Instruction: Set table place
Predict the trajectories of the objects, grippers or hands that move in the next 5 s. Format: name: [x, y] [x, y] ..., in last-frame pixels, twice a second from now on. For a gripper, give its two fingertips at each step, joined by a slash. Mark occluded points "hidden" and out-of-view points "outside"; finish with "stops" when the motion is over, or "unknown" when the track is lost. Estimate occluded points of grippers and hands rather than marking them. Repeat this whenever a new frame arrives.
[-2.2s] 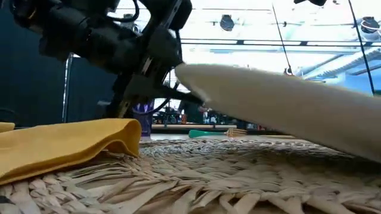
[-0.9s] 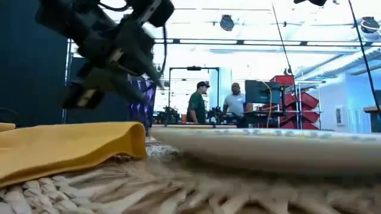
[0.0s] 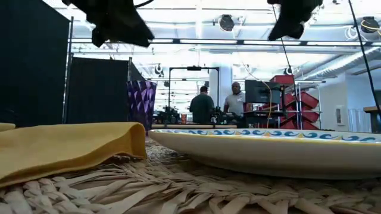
yellow cloth napkin: [63, 150] [63, 150] [63, 150] [63, 150] [63, 150] [63, 150] [64, 152] [63, 152] [77, 141] [108, 132] [138, 122]
left gripper: [148, 46]/[154, 38] [132, 42]/[139, 33] [110, 10]/[113, 7] [105, 10]/[108, 6] [101, 10]/[104, 6] [96, 10]/[99, 6] [96, 10]/[99, 6] [96, 10]/[99, 6] [97, 10]/[100, 6] [92, 17]/[96, 12] [88, 23]/[91, 19]
right gripper: [267, 39]/[271, 40] [221, 48]/[225, 52] [163, 33]/[163, 46] [136, 60]/[141, 73] [110, 87]/[120, 99] [83, 114]/[98, 126] [84, 132]/[110, 137] [104, 146]/[113, 143] [142, 78]/[147, 75] [163, 74]/[168, 71] [184, 71]/[189, 67]

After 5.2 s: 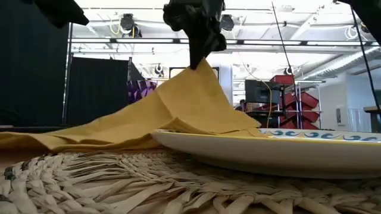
yellow cloth napkin: [150, 118] [143, 123] [135, 129] [128, 134] stops
left gripper: [86, 26]/[89, 21] [106, 38]/[109, 31] [126, 50]/[128, 40] [146, 62]/[147, 49] [138, 68]/[141, 62] [133, 75]/[137, 71] [129, 78]/[132, 73] [127, 79]/[130, 75] stops
right gripper: [193, 70]/[197, 66] [204, 64]/[210, 65] [215, 58]/[222, 64] [226, 52]/[235, 63] [255, 108]/[260, 109] [255, 124]/[262, 125] [245, 127]/[256, 128] [242, 127]/[254, 128] [245, 129]/[256, 129] [247, 129]/[255, 129] [246, 124]/[253, 123]

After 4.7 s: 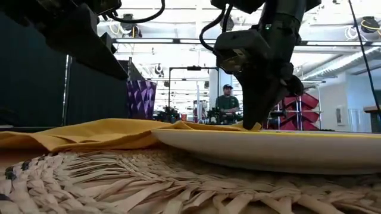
yellow cloth napkin: [127, 134] [128, 134] [129, 133] [130, 132] [132, 131] [143, 125] [139, 130] stops
left gripper: [125, 80]/[128, 77] [124, 81]/[127, 78] [124, 82]/[126, 78] [123, 83]/[126, 79] [123, 83]/[126, 79] [123, 83]/[125, 79] [118, 84]/[122, 79] [55, 102]/[67, 100] [16, 120]/[33, 121] [8, 129]/[24, 129] [4, 133]/[16, 133]
right gripper: [247, 130]/[254, 128] [245, 121]/[252, 120] [243, 112]/[250, 111] [242, 104]/[249, 103] [245, 98]/[251, 95] [260, 84]/[266, 81] [266, 80]/[272, 86] [271, 76]/[277, 88] [271, 76]/[277, 87] [269, 77]/[275, 87] [268, 77]/[274, 87]

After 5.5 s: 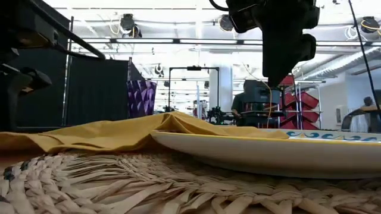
yellow cloth napkin: [137, 132] [131, 134] [124, 135] [124, 139] stops
left gripper: [0, 138]/[8, 137] [0, 131]/[5, 130] [0, 124]/[1, 123] [0, 134]/[0, 131] [0, 128]/[0, 125] [52, 43]/[62, 46] [91, 46]/[95, 41] [105, 33]/[110, 28] [106, 26]/[110, 21] stops
right gripper: [267, 77]/[273, 87] [267, 77]/[273, 87] [267, 77]/[273, 87] [267, 77]/[273, 87] [263, 77]/[270, 87] [224, 67]/[231, 78] [186, 90]/[195, 97] [161, 96]/[171, 104] [178, 114]/[191, 119] [171, 115]/[183, 119] [164, 115]/[175, 119]

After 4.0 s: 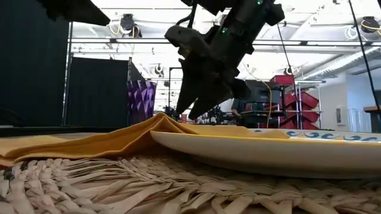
yellow cloth napkin: [124, 139] [124, 139] [124, 139] [124, 139] [124, 139] [124, 139] [121, 139] [117, 140] stops
right gripper: [178, 114]/[191, 119] [171, 115]/[183, 119] [164, 115]/[175, 119] [158, 116]/[169, 119] [158, 116]/[169, 119] [158, 119]/[173, 122] [157, 126]/[175, 129] [153, 129]/[168, 130] [149, 122]/[155, 122] [147, 121]/[156, 122] [145, 120]/[156, 122]

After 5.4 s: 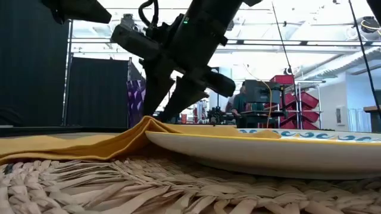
yellow cloth napkin: [115, 140] [115, 140] [115, 140] [108, 136] [77, 114] [56, 121] [36, 136] [29, 141] stops
left gripper: [108, 23]/[112, 17] [110, 21]/[113, 14] [110, 21]/[113, 14] [110, 15]/[113, 8] [101, 2]/[104, 1] outside outside outside outside outside outside
right gripper: [146, 123]/[157, 125] [143, 127]/[159, 130] [149, 127]/[155, 128] [135, 107]/[141, 108] [98, 78]/[105, 79] [65, 68]/[81, 77] [33, 63]/[59, 81] outside outside outside outside

